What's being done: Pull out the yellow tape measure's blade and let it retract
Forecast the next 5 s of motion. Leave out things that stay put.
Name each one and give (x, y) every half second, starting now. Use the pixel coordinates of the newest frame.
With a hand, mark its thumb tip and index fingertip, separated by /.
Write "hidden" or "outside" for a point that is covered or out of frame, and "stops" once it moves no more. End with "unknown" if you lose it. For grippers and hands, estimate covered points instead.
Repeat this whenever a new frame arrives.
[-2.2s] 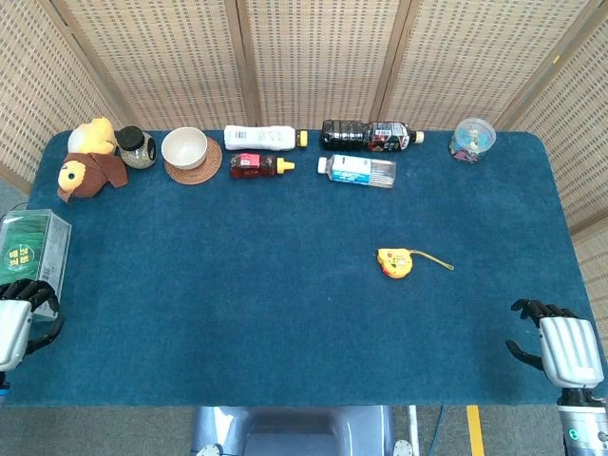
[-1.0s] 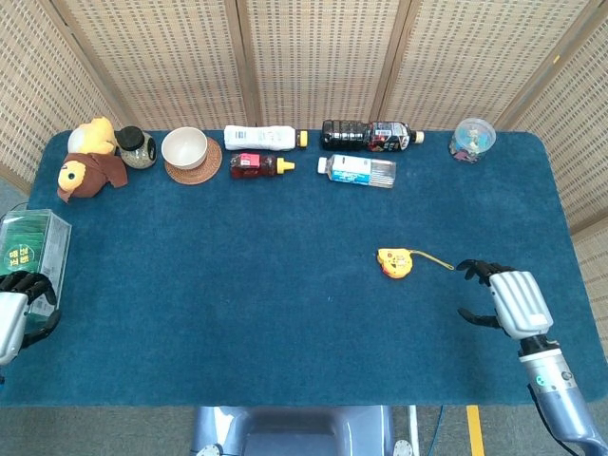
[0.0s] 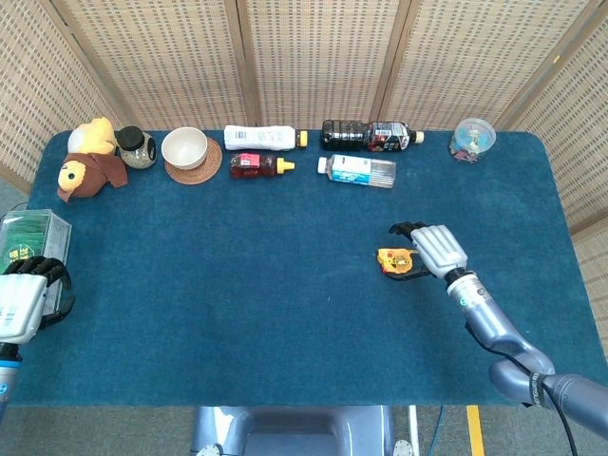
yellow tape measure: (395, 262) (395, 262) (395, 262) (396, 262) (398, 263) (399, 264) (400, 265) (398, 266) (388, 269) (382, 276) (376, 283)
left robot hand: (73, 296)/(68, 288) (76, 286)/(71, 277) (77, 283)/(72, 274) (74, 285)/(69, 277) (70, 288)/(65, 279) (72, 288)/(67, 280) (72, 289)/(67, 280) (88, 285)/(83, 277) (122, 280)/(118, 271) (173, 276)/(171, 266) (228, 271)/(229, 261)
right robot hand: (387, 275)/(389, 232) (377, 279)/(380, 239) (379, 279)/(384, 242) (383, 278)/(389, 245) (385, 276)/(394, 247) (386, 277)/(393, 247) (388, 278)/(394, 248) (384, 278)/(392, 249) (375, 283)/(383, 252) (369, 292)/(377, 258) (364, 301)/(371, 264)

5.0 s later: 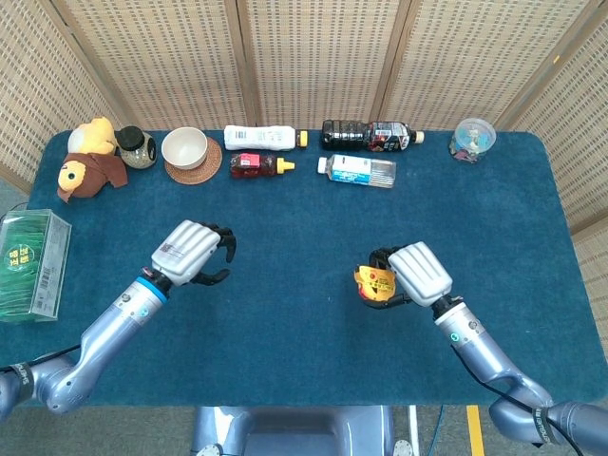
yellow tape measure: (376, 283) (371, 288) (368, 289) (367, 290) (366, 289) (366, 289) (357, 290) (347, 292) stops
left robot hand: (228, 271)/(229, 261) (265, 273)/(266, 264) (293, 272)/(286, 262) (310, 272)/(298, 264) (318, 275)/(310, 267) (322, 278)/(322, 268) (317, 281)/(319, 269) (317, 282)/(319, 269) (321, 284)/(323, 272) stops
right robot hand: (364, 301)/(371, 264) (359, 306)/(366, 269) (357, 308)/(363, 270) (356, 309)/(361, 271) (355, 309)/(361, 270) (354, 309)/(360, 270) (347, 310)/(351, 271) (339, 313)/(340, 273) (335, 312)/(336, 272) stops

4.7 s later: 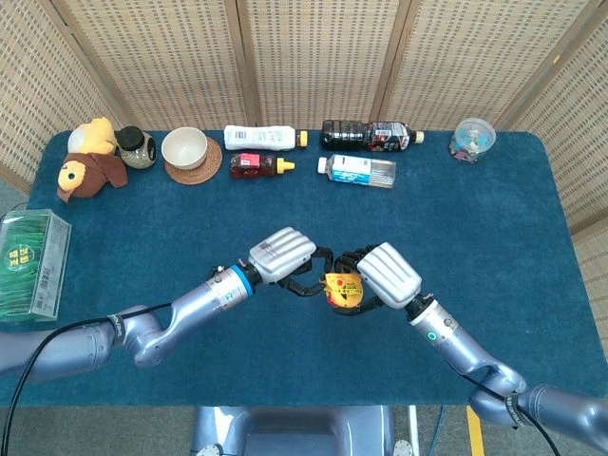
yellow tape measure: (344, 290) (346, 288) (349, 285) (351, 284) (359, 283) (373, 288) (390, 293) (405, 297) (417, 300) (417, 300) (399, 296)
left robot hand: (324, 284)/(326, 274) (324, 283)/(324, 274) (322, 281)/(313, 276) (317, 280)/(306, 276) (305, 279)/(295, 275) (288, 282)/(281, 278) (265, 284)/(258, 280) (233, 284)/(225, 280) (204, 284)/(197, 280) (200, 286)/(193, 281) (230, 287)/(224, 282)
right robot hand: (334, 310)/(336, 271) (336, 308)/(338, 269) (339, 305)/(342, 267) (340, 304)/(345, 266) (349, 303)/(353, 265) (364, 307)/(367, 270) (381, 311)/(383, 275) (395, 315)/(398, 279) (407, 317)/(409, 282) (407, 318)/(410, 282) (389, 314)/(391, 278)

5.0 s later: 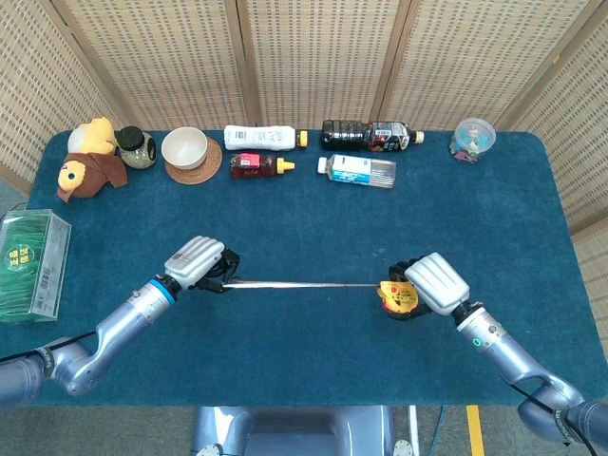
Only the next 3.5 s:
yellow tape measure: (399, 296) (380, 294) (387, 292) stops
left robot hand: (230, 287)/(224, 282) (277, 283)/(269, 281) (272, 279)/(283, 259) (229, 268)/(239, 246) (204, 271)/(214, 249) (194, 272)/(204, 249) (159, 279)/(158, 270) (110, 289)/(104, 288)
right robot hand: (389, 314)/(391, 278) (371, 312)/(372, 276) (375, 309)/(380, 274) (378, 310)/(380, 275) (381, 306)/(378, 270) (390, 298)/(385, 258) (422, 284)/(433, 260) (466, 294)/(486, 285)

